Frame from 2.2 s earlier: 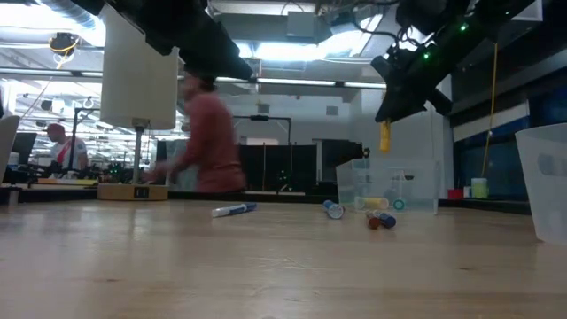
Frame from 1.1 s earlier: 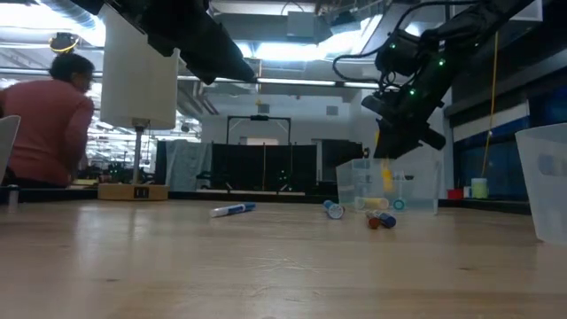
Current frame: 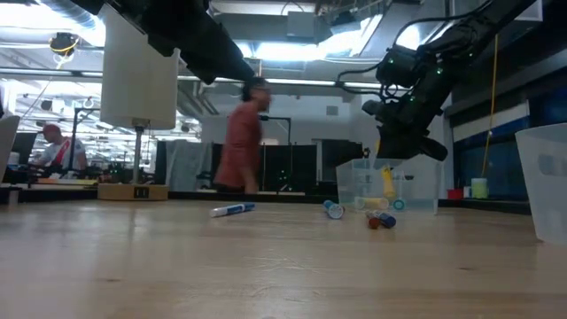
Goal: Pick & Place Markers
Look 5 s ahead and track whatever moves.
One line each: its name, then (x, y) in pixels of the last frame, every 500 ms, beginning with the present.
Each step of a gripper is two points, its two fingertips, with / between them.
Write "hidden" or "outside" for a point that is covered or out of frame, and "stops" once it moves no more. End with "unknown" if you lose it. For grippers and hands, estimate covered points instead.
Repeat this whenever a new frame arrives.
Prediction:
yellow marker: (384, 170) (387, 178) (389, 185) (385, 194) (381, 203) stops
green marker: (398, 204) (399, 204) (409, 205) stops
robot's left gripper: (252, 77)/(242, 63) (252, 78)/(242, 63) (252, 77)/(242, 63) (252, 78)/(242, 63) (252, 78)/(242, 63) (255, 81)/(247, 68) (252, 86)/(244, 74) (250, 87)/(243, 75) (251, 87)/(243, 75) (250, 87)/(243, 75) (252, 98)/(252, 80)
robot's right gripper: (377, 167)/(381, 170) (380, 172)/(385, 175) (380, 185)/(385, 188) (380, 185)/(386, 188) (374, 182)/(389, 190) (373, 181)/(388, 189) (339, 137)/(345, 149) (379, 61)/(371, 81) (454, 33)/(428, 54) (493, 35)/(456, 54) (509, 64)/(470, 76)

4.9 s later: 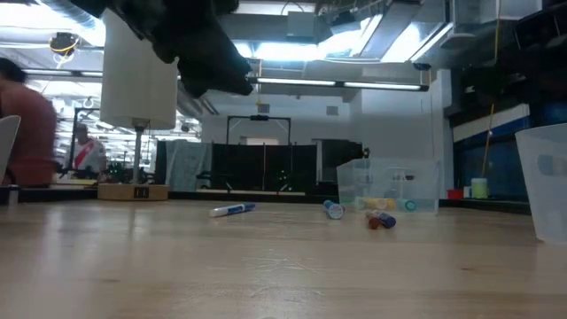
blue and white marker: (233, 210) (233, 210) (233, 210) (233, 210) (233, 210) (233, 210) (233, 210) (232, 210) (231, 205) (255, 174) (306, 94)
robot's left gripper: (251, 92)/(248, 76) (250, 129)/(256, 118) (254, 146)/(261, 139) (257, 167)/(267, 164) (235, 176)/(246, 175) (224, 186)/(235, 187) (231, 207)/(244, 206) (231, 210)/(242, 212) (233, 210)/(235, 211) (266, 178)/(268, 178) (333, 74)/(334, 72)
robot's right gripper: (503, 65)/(465, 77) (457, 90)/(438, 99) (442, 104)/(432, 111) (442, 104)/(432, 111) (442, 104)/(432, 111) (442, 104)/(432, 111) (442, 104)/(432, 111) (442, 104)/(432, 111) (442, 104)/(432, 111) (442, 104)/(432, 111) (442, 85)/(431, 100)

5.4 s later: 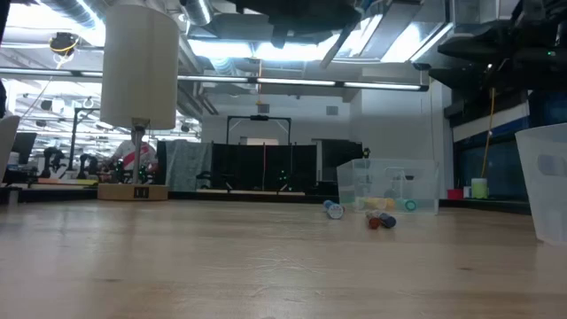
blue and white marker: (346, 31) (349, 4) (348, 4) (348, 4) (348, 4) (348, 4) hidden hidden hidden hidden (533, 40)
robot's left gripper: (356, 21)/(357, 20) outside outside outside outside outside outside (292, 19)/(295, 4) (274, 61)/(275, 50) (268, 66)/(269, 57) (268, 66)/(269, 58)
robot's right gripper: (435, 55)/(427, 76) (434, 34)/(422, 55) (394, 21)/(383, 40) outside/(343, 20) outside/(334, 8) (337, 7)/(336, 11) (349, 22)/(348, 26) (379, 40)/(378, 45) (449, 2)/(449, 10) outside outside

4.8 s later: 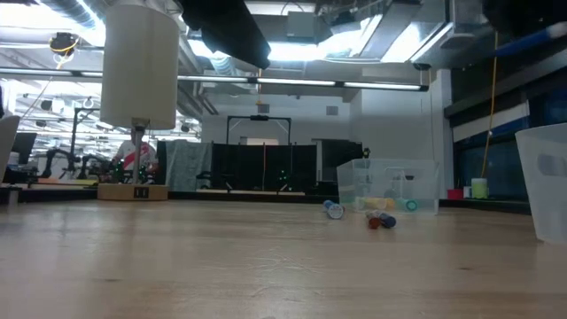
robot's left gripper: (268, 66)/(269, 58) (268, 66)/(269, 57) (268, 66)/(269, 57) (272, 62)/(273, 53) (272, 62)/(273, 53) (272, 62)/(273, 53) (272, 63)/(274, 53) (283, 74)/(288, 62) (294, 115)/(304, 108) (296, 127)/(307, 121) (294, 134)/(306, 128)
robot's right gripper: outside outside outside outside outside outside outside (505, 56)/(499, 64) (423, 27)/(424, 28) (426, 17)/(426, 21) outside

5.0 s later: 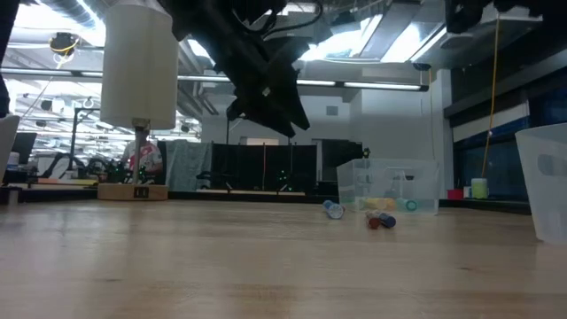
light blue marker: (333, 210) (333, 210) (333, 210) (333, 210) (333, 210) (322, 209) (305, 208) (296, 207) (288, 200) (278, 163) (273, 89)
robot's left gripper: (294, 134)/(306, 128) (319, 140)/(333, 134) (313, 174)/(329, 172) (313, 176)/(331, 173) (313, 195)/(333, 193) (319, 207)/(339, 205) (301, 210)/(317, 215) (286, 210)/(298, 217) (283, 206)/(286, 209) (282, 164)/(285, 167) (275, 93)/(278, 92)
robot's right gripper: outside outside outside outside outside outside outside outside outside outside/(427, 2) outside

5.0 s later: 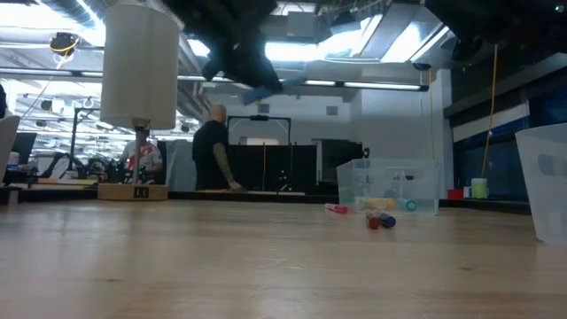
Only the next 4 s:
light blue marker: (273, 89) (271, 47) (268, 22) (264, 25) (269, 25) (274, 24) (276, 22) (275, 29) (277, 46)
robot's left gripper: (275, 93)/(278, 92) (278, 37)/(280, 32) (278, 16)/(279, 10) (273, 25)/(274, 20) (274, 27)/(275, 22) (284, 26)/(285, 20) (286, 17)/(287, 11) stops
robot's right gripper: outside outside (332, 13)/(328, 29) (295, 6)/(294, 28) outside/(294, 7) outside/(294, 11) outside/(295, 6) outside/(295, 1) (295, 11)/(294, 17)

